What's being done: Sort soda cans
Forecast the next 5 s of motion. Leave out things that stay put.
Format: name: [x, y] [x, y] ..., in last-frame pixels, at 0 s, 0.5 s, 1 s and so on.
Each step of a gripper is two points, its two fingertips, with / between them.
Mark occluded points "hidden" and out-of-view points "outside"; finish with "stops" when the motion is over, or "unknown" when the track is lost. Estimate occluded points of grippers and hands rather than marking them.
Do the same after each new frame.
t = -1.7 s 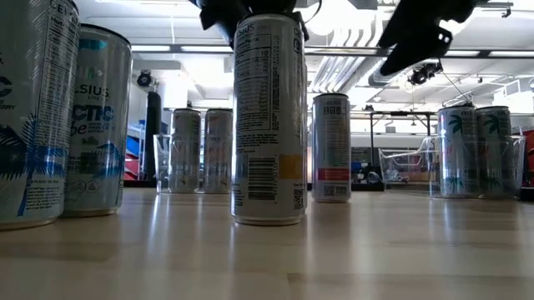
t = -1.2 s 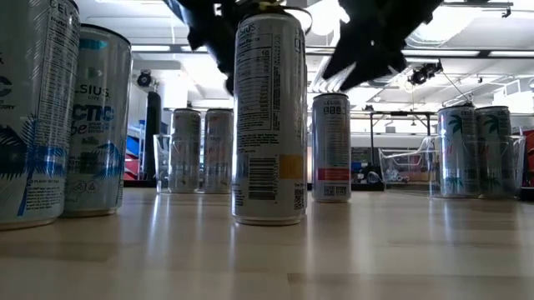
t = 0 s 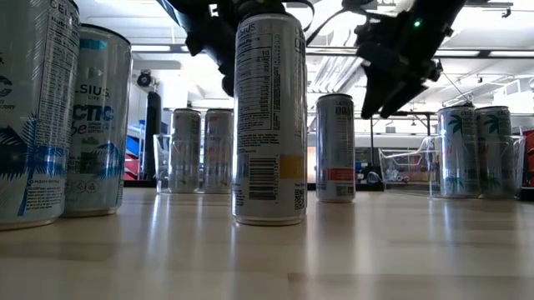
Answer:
Peach Vibe can with pink band: [335, 148] [337, 148] [344, 148] [347, 148] [350, 148] [351, 148] [353, 148] [363, 148] [364, 148] [367, 148] [369, 148]
robot's left gripper: [305, 131]/[298, 130] [322, 153]/[318, 160] [314, 154]/[306, 162] [327, 146]/[323, 153] [313, 154]/[312, 165] [334, 138]/[331, 140] [328, 147]/[328, 152] [343, 155]/[340, 156] [329, 157]/[331, 165] [346, 145]/[345, 147] [324, 151]/[323, 157]
robot's right gripper: [363, 118]/[382, 118] [346, 121]/[363, 127] [378, 132]/[398, 129] [362, 125]/[379, 126] [376, 130]/[393, 130] [366, 129]/[383, 128] [387, 133]/[400, 131] [392, 136]/[408, 129] [391, 135]/[404, 131] [395, 137]/[409, 129] [402, 129]/[410, 120]

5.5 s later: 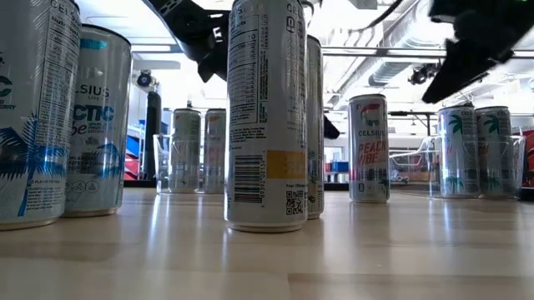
Peach Vibe can with pink band: [369, 148] [369, 148] [369, 148] [369, 148] [365, 138] [361, 94] [416, 91] [438, 120] [449, 140] [456, 148] hidden
robot's left gripper: [334, 137]/[338, 137] [329, 109]/[336, 103] [278, 50]/[285, 41] [236, 49]/[246, 48] [199, 48]/[213, 54] [209, 63]/[224, 66] [231, 64]/[245, 63] [233, 61]/[246, 61] [233, 60]/[247, 58] stops
robot's right gripper: [422, 103]/[429, 104] [405, 115]/[414, 124] [371, 68]/[374, 79] [361, 84]/[355, 98] [357, 113]/[351, 121] [339, 41]/[342, 47] [400, 60]/[410, 62] [424, 113]/[437, 112] [439, 117]/[453, 115] [439, 125]/[454, 123] [442, 132]/[457, 130]

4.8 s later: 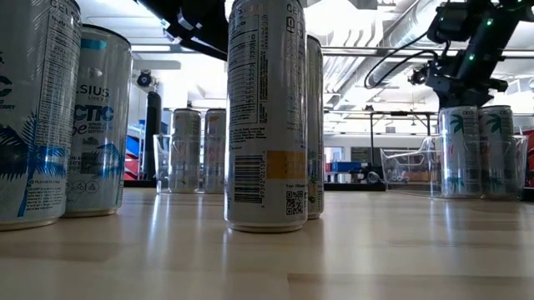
white can with green palms: [496, 152] [498, 152] [498, 152] [498, 152] [498, 152] [498, 152] [504, 151] [508, 151] stops
robot's right gripper: [442, 126]/[457, 125] [441, 136]/[461, 134] [441, 131]/[464, 130] [438, 114]/[461, 115] [436, 133]/[458, 133] [440, 137]/[459, 137] [450, 133]/[470, 133] [447, 132]/[466, 133] [441, 135]/[462, 137] [419, 110]/[440, 114] [388, 64]/[394, 76]

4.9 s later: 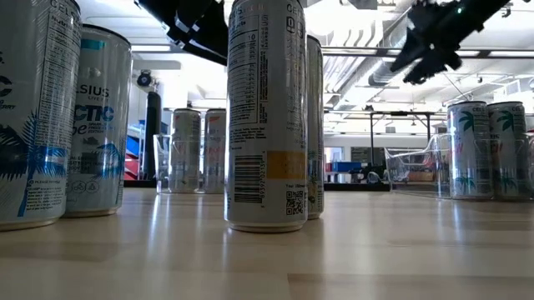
clear plastic bin: [463, 167] [463, 167] [463, 167] [463, 167] [463, 167] [463, 167] [463, 167] [463, 167] [460, 167] [452, 167] [446, 167]
white can with green palms: [470, 151] [470, 151] [470, 151] [470, 151] [470, 151] [470, 151] [470, 151] [470, 151] [466, 151] [457, 152] [450, 153]
white can with green palms: [508, 151] [508, 151] [508, 151] [508, 151] [508, 151] [508, 151] [508, 151] [508, 151] [504, 151] [493, 152] [484, 153]
robot's left gripper: [233, 64]/[246, 62] [226, 71]/[237, 73] [226, 73]/[237, 75] stops
robot's right gripper: [389, 71]/[401, 82] [410, 60]/[406, 82] [478, 116]/[476, 124] [479, 117]/[477, 125] [479, 117]/[478, 125] [497, 124]/[496, 128] [495, 129]/[495, 129] [487, 146]/[483, 141] [471, 153]/[468, 144] [464, 151]/[462, 139] [459, 149]/[458, 135]

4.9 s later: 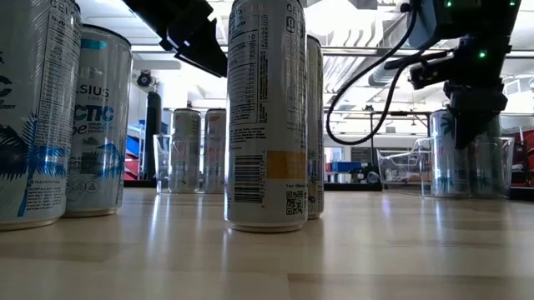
white peach mango Celsius can: [293, 126] [293, 126] [293, 126] [293, 126] [293, 126] [293, 126] [293, 126] [293, 126] [291, 126] [274, 123] [238, 114]
robot's left gripper: [224, 74]/[235, 77] [223, 74]/[235, 77] [223, 73]/[234, 76] [223, 73]/[234, 76] [223, 73]/[234, 76] [190, 17]/[198, 22] [157, 46]/[149, 28] [183, 25]/outside [188, 24]/outside [188, 27]/[189, 1] [196, 41]/[198, 23]
robot's right gripper: [460, 149]/[459, 136] [463, 141]/[460, 133] [468, 165]/[468, 164] [456, 163]/[456, 163] [449, 159]/[449, 159] [388, 100]/[388, 100] [314, 25]/[309, 44] outside/[293, 41] [294, 57]/[268, 84] [276, 77]/[262, 92] [246, 68]/[238, 82]

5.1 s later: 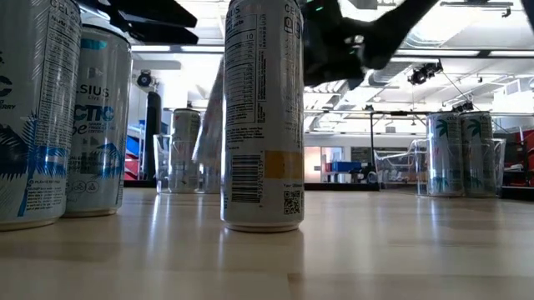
white peach mango Celsius can: [230, 112] [214, 141] [218, 141] [221, 142] [223, 142] [221, 141] [218, 141] [217, 141] [218, 142] [221, 142] [227, 125]
robot's left gripper: [200, 40]/[199, 25] [189, 51]/[183, 39] [188, 49]/[177, 31] [192, 43]/[181, 26] [210, 59]/[211, 43] [226, 85]/[226, 77] [231, 85]/[229, 71] [208, 77]/[210, 66] [222, 99]/[232, 92] [228, 105]/[239, 97] [233, 99]/[239, 93]
robot's right gripper: [232, 73]/[225, 86] [213, 102]/[206, 114] [210, 89]/[204, 107] [241, 64]/[236, 81] [307, 47]/[303, 66] [325, 64]/[329, 85] [322, 59]/[326, 80] [322, 59]/[326, 80] [325, 53]/[327, 78] stops

